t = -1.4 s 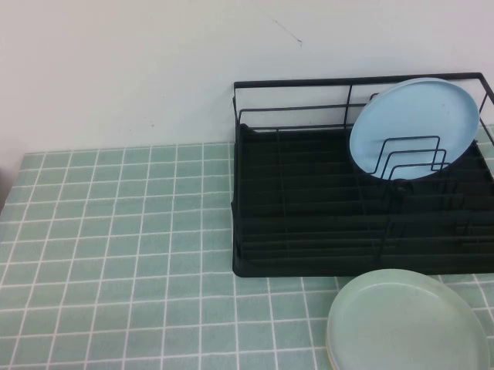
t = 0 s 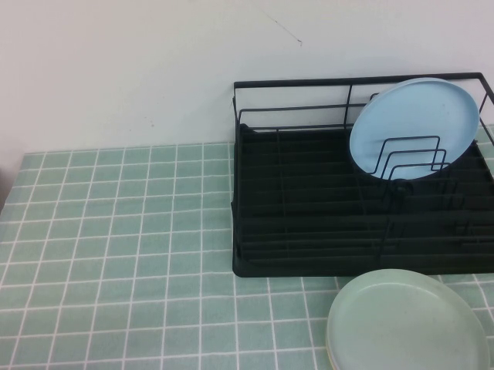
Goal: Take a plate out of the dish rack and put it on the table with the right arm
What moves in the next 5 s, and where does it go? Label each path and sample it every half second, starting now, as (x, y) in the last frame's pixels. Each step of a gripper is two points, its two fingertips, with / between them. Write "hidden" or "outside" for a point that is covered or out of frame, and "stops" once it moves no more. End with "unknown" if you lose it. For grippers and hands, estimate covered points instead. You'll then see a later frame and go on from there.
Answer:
light blue plate: (415, 129) (415, 129) (415, 129) (415, 129) (415, 129) (415, 129) (415, 129) (415, 129) (415, 129) (413, 130) (413, 116)
robot's right gripper: outside outside outside outside outside outside outside (461, 106)/(476, 79) (450, 101)/(466, 74) (446, 112)/(462, 86) (456, 90)/(457, 88)

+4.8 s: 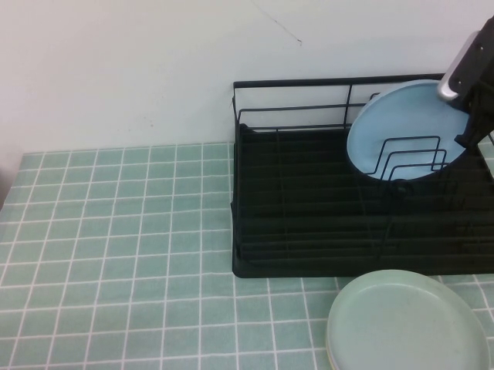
light blue plate: (411, 130) (418, 93) (431, 105) (434, 281) (413, 315) (413, 323) (411, 330) stops
robot's right gripper: (451, 101)/(458, 90) (472, 41)/(474, 39) outside outside outside (490, 322)/(492, 322) (490, 329)/outside outside outside outside outside

